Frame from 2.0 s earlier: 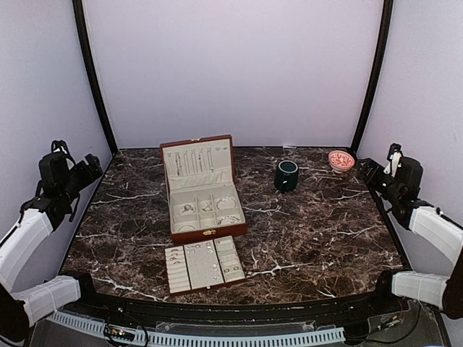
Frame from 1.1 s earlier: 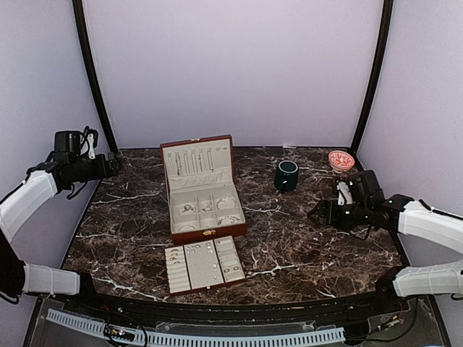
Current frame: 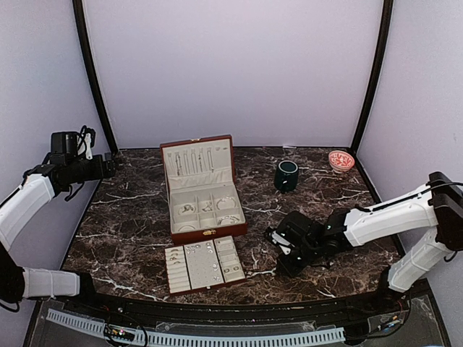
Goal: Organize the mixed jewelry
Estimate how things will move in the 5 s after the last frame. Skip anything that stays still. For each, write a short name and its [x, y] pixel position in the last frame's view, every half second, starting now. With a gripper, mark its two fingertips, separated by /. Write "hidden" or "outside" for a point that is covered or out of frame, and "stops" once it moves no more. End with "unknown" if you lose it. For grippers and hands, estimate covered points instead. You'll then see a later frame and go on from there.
chain bracelet: [279, 275] [279, 275] [278, 274] [277, 264] [248, 227] [235, 220] [227, 221] stops
robot's right gripper: [278, 269]/[281, 266] [277, 268]/[280, 265] [274, 265]/[274, 265] [269, 248]/[269, 248] [247, 219]/[247, 219] [217, 205]/[217, 205] [222, 212]/[222, 212] [221, 216]/[231, 211] [276, 210]/[290, 207] [315, 237]/[323, 236] [317, 236]/[321, 236]

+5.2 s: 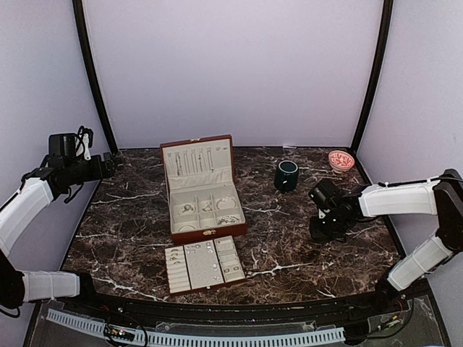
small stud earring: hidden hidden hidden hidden [275, 234] [244, 247] [220, 257] [211, 263] [208, 263] [209, 262] [212, 261]
robot's left gripper: [94, 167]/[117, 162] [94, 167]/[117, 162] [94, 167]/[117, 163] [95, 168]/[118, 163] [103, 173]/[124, 167] [116, 172]/[136, 168] stops
robot's right gripper: [316, 235]/[320, 235] [316, 236]/[318, 236] [315, 235]/[315, 235] [305, 231]/[305, 231] [279, 228]/[279, 228] [246, 245]/[246, 245] [222, 256]/[222, 256] [212, 262]/[212, 262] [210, 261]/[210, 261] [211, 258]/[211, 258] [213, 258]/[213, 258]

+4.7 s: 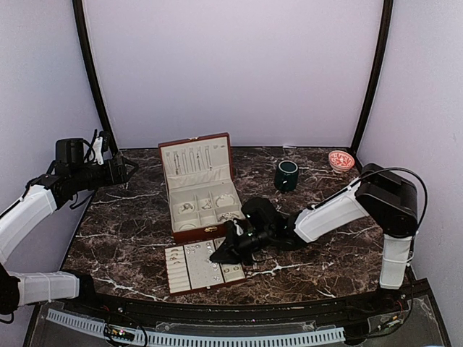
robot's right gripper: [212, 258]/[212, 258] [216, 259]/[216, 259] [215, 258]/[215, 258] [215, 257]/[215, 257] [215, 258]/[215, 258] [216, 258]/[216, 258] [217, 254]/[222, 258] [274, 208]/[282, 212] [326, 234]/[333, 236] [329, 239]/[333, 240] [327, 239]/[330, 240]

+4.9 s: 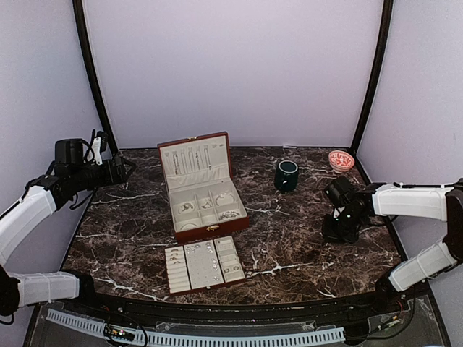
small stud earring: [328, 244] [328, 244] [323, 243] [295, 241] [253, 250] [221, 263] [215, 269] [215, 272] stops
robot's right gripper: [327, 239]/[329, 240] [327, 241]/[330, 242] [328, 242]/[328, 242] [308, 233]/[308, 233] [254, 249]/[254, 249] [218, 260]/[218, 260] [215, 266]/[215, 266] [216, 270]/[216, 270] stops

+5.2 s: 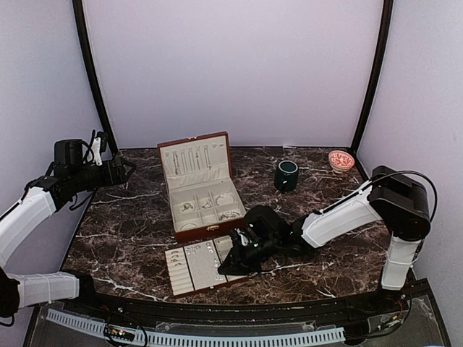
robot's right gripper: [219, 272]/[221, 273] [221, 271]/[226, 273] [217, 264]/[219, 264] [216, 270]/[217, 271] [216, 272]/[217, 272] [220, 269]/[221, 269] [290, 234]/[299, 236] [321, 249]/[329, 251] [319, 251]/[326, 253] [312, 249]/[319, 251] [310, 247]/[316, 247]

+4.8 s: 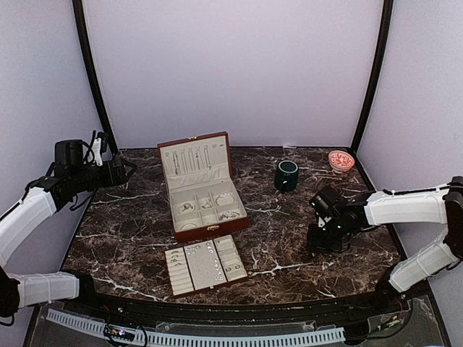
small stud earring: [313, 254] hidden hidden [245, 251] [229, 258] [209, 270] [210, 273] stops
robot's right gripper: [307, 248]/[314, 249] [312, 251]/[316, 251] [314, 253]/[314, 253] [287, 245]/[287, 245] [219, 261]/[219, 261] [211, 269]/[211, 269] [212, 272]/[212, 272] stops

